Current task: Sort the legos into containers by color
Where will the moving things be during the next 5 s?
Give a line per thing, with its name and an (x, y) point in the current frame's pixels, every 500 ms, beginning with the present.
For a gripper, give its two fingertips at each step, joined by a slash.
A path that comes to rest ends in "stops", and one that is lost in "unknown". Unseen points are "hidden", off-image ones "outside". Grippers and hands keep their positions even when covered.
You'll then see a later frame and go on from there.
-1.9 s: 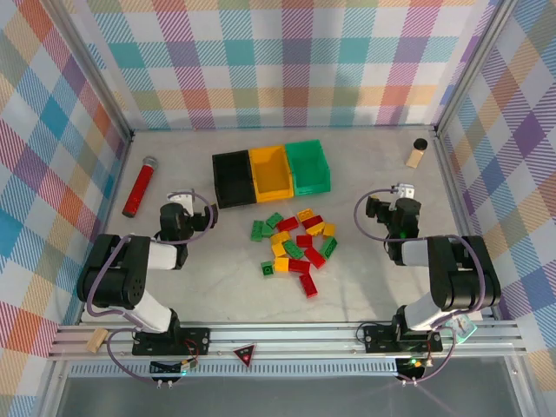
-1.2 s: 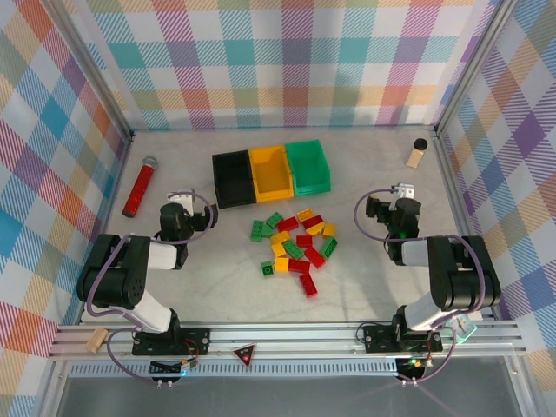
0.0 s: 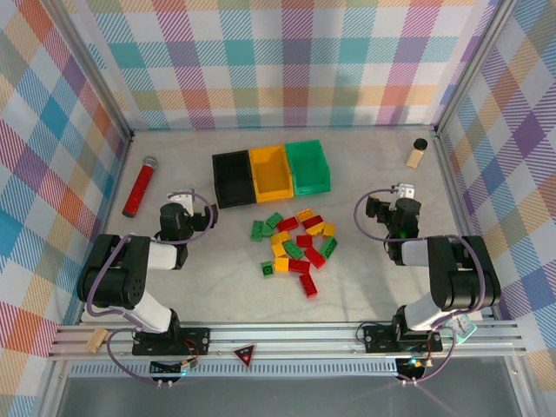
robot's left gripper: (182, 206)/(210, 205) (182, 206)/(210, 205) (182, 206)/(210, 205) (178, 193)/(207, 192) (179, 189)/(206, 181) (213, 213)/(236, 206) (239, 247)/(266, 248) (247, 241)/(275, 244) (245, 244)/(272, 248) (245, 237)/(266, 238) (245, 234)/(261, 233)
robot's right gripper: (376, 197)/(405, 201) (376, 197)/(405, 201) (376, 197)/(405, 201) (374, 201)/(403, 204) (376, 161)/(407, 164) (353, 189)/(377, 196) (331, 208)/(358, 210) stops

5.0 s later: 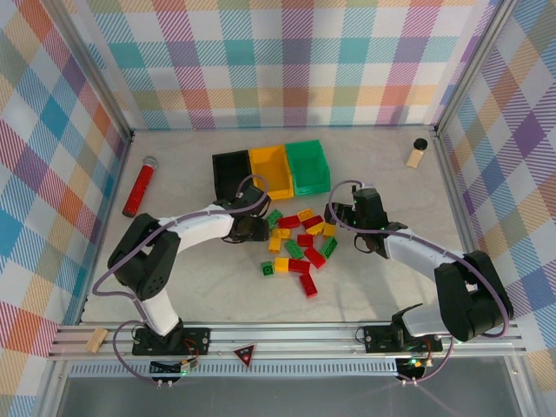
small green lego brick: (268, 223) (268, 223) (268, 223) (268, 223) hidden hidden hidden hidden hidden (231, 190) hidden
robot's left gripper: (245, 234)/(261, 233) (251, 228)/(260, 228) (230, 183)/(239, 182) (227, 193)/(244, 190) (259, 219)/(276, 221) (261, 226)/(278, 229) (259, 223)/(273, 225) (263, 220)/(270, 221) (254, 206)/(261, 206) (225, 182)/(241, 179) (230, 205)/(246, 203)
robot's right gripper: (330, 209)/(358, 213) (330, 208)/(358, 212) (330, 209)/(358, 213) (329, 208)/(357, 211) (326, 209)/(354, 212) (325, 209)/(353, 212) (325, 210)/(352, 213) (324, 210)/(352, 213) (324, 209)/(351, 212) (323, 209)/(350, 212) (319, 211)/(347, 213)

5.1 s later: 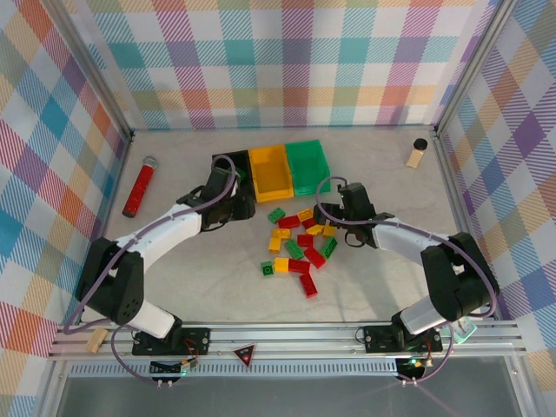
black bin: (234, 179) (234, 179) (234, 179) (234, 179) (234, 179) (234, 179) (234, 179) (237, 180) (242, 181) (247, 189) (245, 194)
yellow bin: (271, 173) (271, 173) (271, 173) (271, 173) (271, 173) (271, 173) (271, 173) (274, 173) (279, 174) (285, 185) (284, 188)
green bin: (308, 168) (308, 168) (308, 168) (308, 168) (308, 168) (308, 168) (308, 168) (312, 167) (317, 167) (323, 182) (322, 184)
long green lego brick: (236, 173) (236, 173) (236, 173) (236, 173) (236, 173) (236, 173) (236, 173) (239, 174) (244, 175) (250, 183) (248, 189)
small green lego brick: hidden (225, 178) (225, 178) (225, 178) (225, 178) (225, 178) (225, 178) (228, 179) (233, 180) (239, 187) (237, 193)
robot's left gripper: (233, 209)/(249, 207) (238, 221)/(253, 222) (235, 225)/(251, 227) (237, 221)/(252, 223) (237, 222)/(252, 224) (234, 222)/(250, 224) (232, 221)/(248, 222) (228, 220)/(244, 222) stops
robot's right gripper: (318, 212)/(345, 214) (321, 227)/(343, 230) (312, 248)/(333, 248) (295, 242)/(316, 240) (297, 239)/(315, 237) (299, 238)/(313, 237) (292, 224)/(306, 223) (262, 179)/(275, 177) (276, 189)/(288, 187) (281, 204)/(294, 202) (274, 198)/(293, 195)

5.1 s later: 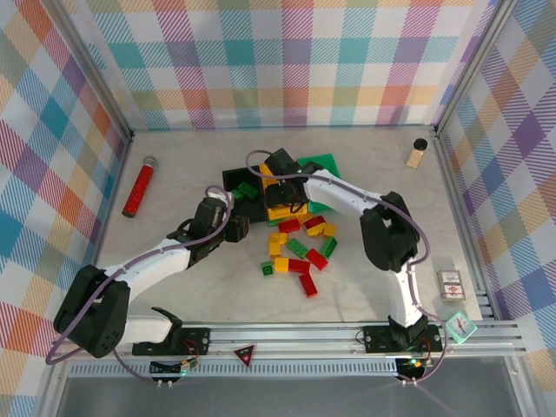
long red lego brick: (289, 226) (289, 226) hidden hidden hidden hidden (288, 227) (288, 227) (289, 217) (288, 202) (288, 202)
robot's right gripper: (273, 201)/(294, 197) (277, 218)/(297, 213) (279, 235)/(300, 231) (280, 233)/(301, 228) (279, 230)/(300, 225) (278, 228)/(300, 224) (278, 224)/(299, 221) (280, 224)/(298, 221) (282, 217)/(301, 214) (276, 186)/(297, 184) (281, 197)/(304, 194)

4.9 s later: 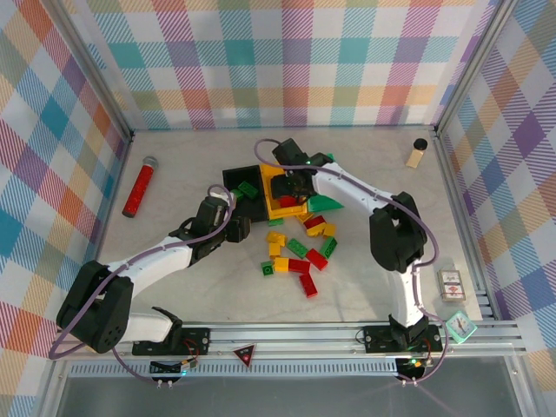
long red lego brick: (308, 285) (308, 285) (308, 285) (308, 285) (308, 285) (308, 285) (308, 285) hidden hidden hidden (272, 189)
robot's left gripper: (229, 222)/(245, 223) (231, 222)/(247, 224) (233, 223)/(249, 224) (234, 223)/(250, 225) (234, 223)/(250, 225) (234, 223)/(250, 225) (234, 224)/(250, 225) (235, 224)/(250, 225) (235, 224)/(251, 225) (236, 224)/(251, 225) (240, 226)/(255, 227)
robot's right gripper: (279, 192)/(301, 189) (287, 229)/(310, 223) (293, 258)/(315, 251) (299, 281)/(320, 274) (299, 292)/(320, 286) (305, 291)/(316, 288) (305, 290)/(314, 288) (295, 274)/(304, 271) (275, 207)/(285, 206) (273, 191)/(284, 190) (276, 202)/(290, 201)

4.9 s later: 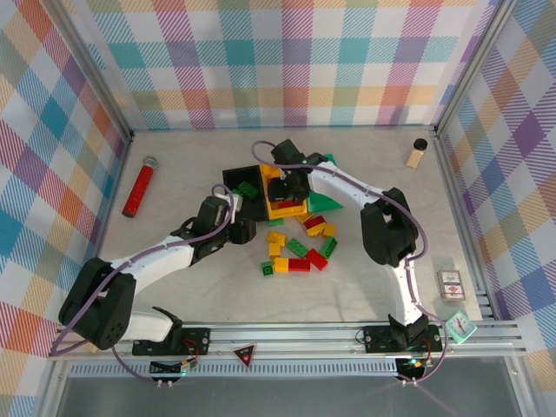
black bin: (245, 195) (246, 192) (250, 184) stops
long green lego brick: (248, 189) (249, 187) (253, 178) hidden (254, 177) (254, 177) (254, 177) (254, 177) hidden hidden (254, 177)
small green lego brick: (236, 195) (236, 195) hidden (242, 182) (242, 182) (242, 182) (242, 182) (242, 182) hidden hidden hidden
robot's left gripper: (238, 225)/(253, 226) (247, 227)/(261, 228) (262, 209)/(275, 210) (265, 219)/(281, 220) (261, 221)/(279, 224) (266, 223)/(285, 227) (270, 222)/(285, 225) (262, 209)/(277, 213) (246, 189)/(261, 191) (238, 180)/(258, 179) (231, 193)/(252, 192)
robot's right gripper: (274, 198)/(288, 196) (284, 219)/(299, 216) (300, 229)/(315, 226) (314, 234)/(330, 231) (325, 234)/(340, 230) (323, 235)/(338, 232) stops

